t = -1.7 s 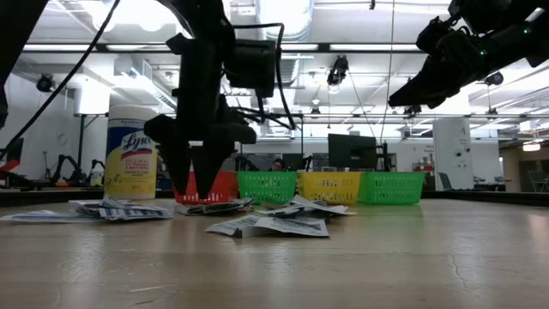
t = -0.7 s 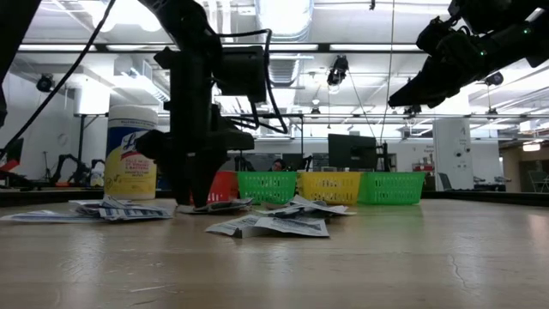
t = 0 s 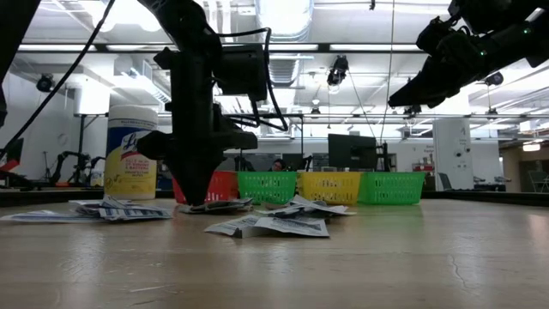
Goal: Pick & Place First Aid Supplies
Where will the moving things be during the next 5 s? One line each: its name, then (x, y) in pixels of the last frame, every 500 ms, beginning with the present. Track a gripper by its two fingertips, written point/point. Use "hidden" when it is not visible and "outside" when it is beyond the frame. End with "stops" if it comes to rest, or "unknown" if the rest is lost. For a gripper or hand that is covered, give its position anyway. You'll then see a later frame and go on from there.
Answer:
white first aid packet: (204, 206) (220, 190) (235, 174) (267, 145) (317, 99) (319, 114) (318, 153) (320, 174) hidden hidden hidden
robot's left gripper: (193, 221)/(194, 221) (194, 210)/(194, 210) (197, 199)/(197, 199) (262, 153)/(262, 153) (328, 91)/(328, 91) (315, 117)/(315, 117) (317, 147)/(317, 147) (318, 179)/(318, 179) (316, 181)/(318, 181) (302, 152)/(313, 150) (266, 124)/(281, 118)

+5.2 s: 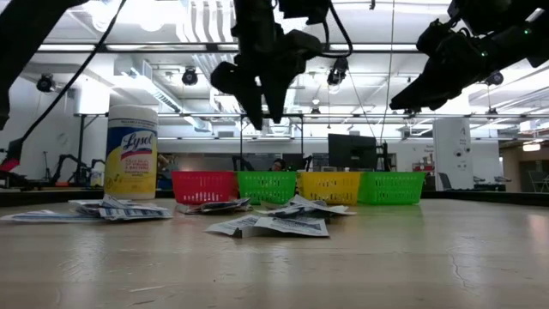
white first aid packet: (218, 207) (218, 207) (218, 207) (218, 207) (217, 207) (216, 207) (217, 207) (217, 204) (225, 183) (306, 115) hidden
robot's left gripper: (257, 127)/(274, 122) (216, 167)/(236, 167) (216, 182)/(237, 183) (207, 200)/(228, 203) (206, 201)/(227, 205) (203, 204)/(224, 208) (209, 204)/(222, 207) (213, 205)/(221, 207) (226, 184)/(226, 185) (295, 117)/(295, 117) outside

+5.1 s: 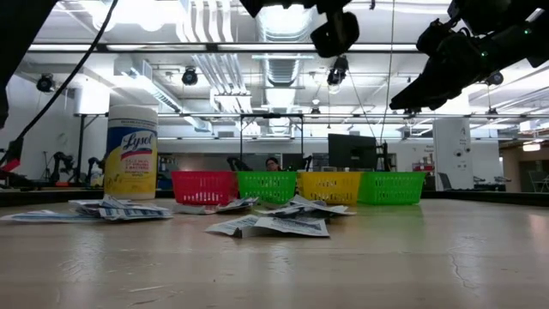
white first aid packet: hidden (325, 115) (313, 130) (320, 156) hidden hidden hidden hidden hidden hidden hidden
robot's left gripper: outside (338, 104)/(338, 104) (310, 124)/(310, 124) (322, 150)/(322, 150) (326, 176)/(326, 176) (322, 177)/(330, 176) (308, 139)/(323, 133) (266, 137)/(279, 132) (215, 171)/(206, 175) (207, 159)/(197, 162) (206, 181)/(191, 186)

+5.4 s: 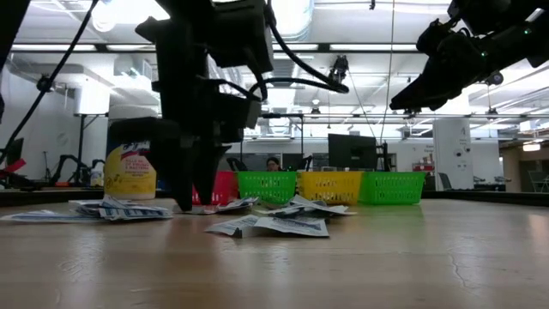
white first aid packet: (194, 209) (194, 209) (196, 209) (219, 125) (318, 70) (335, 86) (331, 136) (328, 166) (327, 176) hidden hidden
robot's left gripper: (204, 202)/(187, 209) (199, 213)/(186, 218) (195, 216)/(195, 216) (205, 132)/(205, 132) (331, 47)/(331, 47) (334, 81)/(334, 81) (334, 136)/(334, 136) (328, 167)/(328, 167) (327, 173)/(327, 173) (329, 173)/(333, 172) (317, 124)/(330, 117)

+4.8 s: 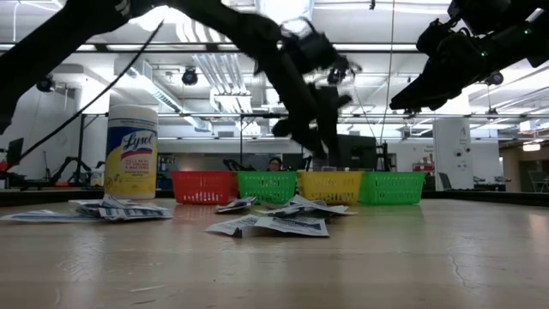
white first aid packet: (236, 203) (236, 203) (236, 203) (236, 203) (236, 203) (236, 203) (237, 205) (239, 206) (248, 206) (282, 79) (302, 3)
white and blue packet: (233, 208) (233, 208) (233, 208) (233, 208) (233, 208) (233, 208) (235, 208) (237, 209) (245, 209) stops
robot's left gripper: (325, 159)/(336, 155) (289, 90)/(302, 79) (261, 91)/(279, 78) (223, 146)/(231, 147) (220, 192)/(221, 201) (240, 185)/(241, 193) (233, 211)/(234, 218) (236, 222)/(237, 225) (241, 230)/(241, 230) (261, 91)/(261, 91) outside

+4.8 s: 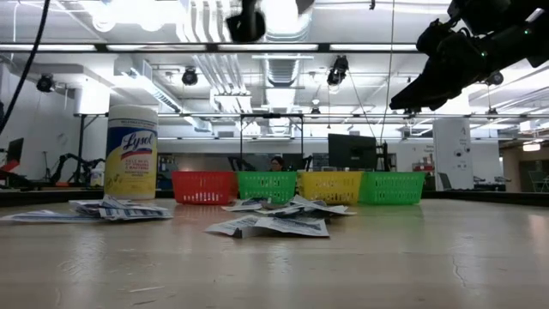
white first aid packet: (302, 3) hidden (328, 101) (328, 137) (326, 175) hidden hidden hidden hidden hidden hidden
robot's left gripper: outside outside (330, 62)/(330, 62) (333, 132)/(333, 132) (326, 175)/(326, 175) (324, 184)/(326, 184) (323, 162)/(333, 160) (288, 119)/(299, 113) (264, 157)/(267, 158) (259, 162)/(260, 163) (265, 183)/(265, 184)

